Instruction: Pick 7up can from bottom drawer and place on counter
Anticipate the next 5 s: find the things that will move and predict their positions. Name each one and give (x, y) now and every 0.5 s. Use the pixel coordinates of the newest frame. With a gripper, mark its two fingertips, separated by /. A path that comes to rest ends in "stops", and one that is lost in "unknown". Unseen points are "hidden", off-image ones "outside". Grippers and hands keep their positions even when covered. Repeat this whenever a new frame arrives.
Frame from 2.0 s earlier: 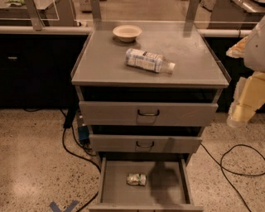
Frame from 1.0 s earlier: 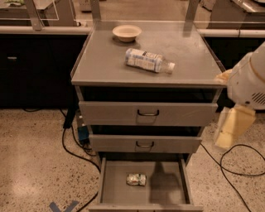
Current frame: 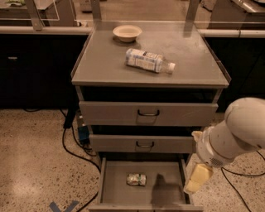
robot gripper: (188, 192)/(193, 133) (185, 195)/(190, 140) (182, 195)/(188, 140) (173, 203)/(180, 152) (165, 210)/(173, 164) (161, 210)/(169, 173) (159, 210)/(167, 176) (157, 210)/(164, 175) (151, 210)/(157, 174) (145, 210)/(151, 175) (142, 210)/(148, 176)

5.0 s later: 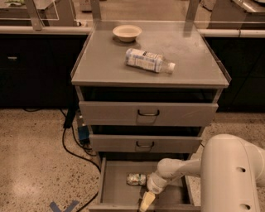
crumpled 7up can: (137, 179) (137, 179) (137, 179) (137, 179) (137, 179) (137, 179) (137, 179) (135, 181) (132, 184) (131, 186) (131, 186)
robot gripper: (142, 210)/(148, 176) (138, 207)/(142, 174) (130, 202)/(133, 171) (130, 201)/(133, 170) (130, 199)/(134, 170) (131, 198)/(134, 170) (132, 199)/(135, 171) (132, 200)/(135, 174) (132, 196)/(135, 178) (132, 193)/(135, 181) (132, 193)/(135, 181)

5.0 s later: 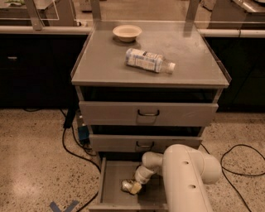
crumpled 7up can: (131, 186) (132, 186) (132, 186) (134, 182) (135, 180) (136, 178) (137, 173) (138, 163) (140, 154) (142, 146) (144, 143)
robot gripper: (132, 193)/(135, 181) (133, 193)/(135, 181) (134, 193)/(135, 181) (137, 189)/(137, 176) (138, 188)/(138, 174) (138, 186)/(139, 172) (140, 180)/(140, 167) (142, 171)/(141, 157) (144, 162)/(143, 148) (146, 155)/(145, 140) (148, 151)/(147, 137)

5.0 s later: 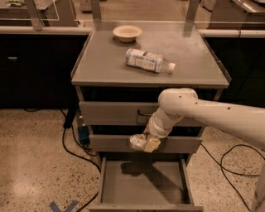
crumpled 7up can: (144, 143) (148, 123) (152, 104) (154, 86) (155, 80) (161, 73) (172, 59) (185, 51) (198, 44) (202, 47) (202, 52)
robot gripper: (148, 151)/(147, 137) (153, 132)/(151, 116) (156, 114)/(154, 96) (160, 97)/(158, 78) (161, 91)/(159, 72) (166, 84)/(164, 65) (176, 69)/(173, 51) (189, 61)/(186, 43) (201, 53)/(199, 36) (205, 57)/(203, 40) (205, 62)/(204, 45)

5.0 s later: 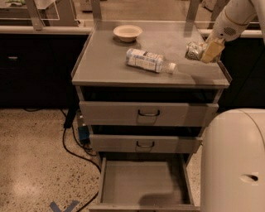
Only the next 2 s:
crumpled 7up can: (202, 52) (201, 60) (199, 69) stops
robot gripper: (205, 62)/(204, 45) (202, 69)/(202, 53) (200, 77)/(201, 62) stops

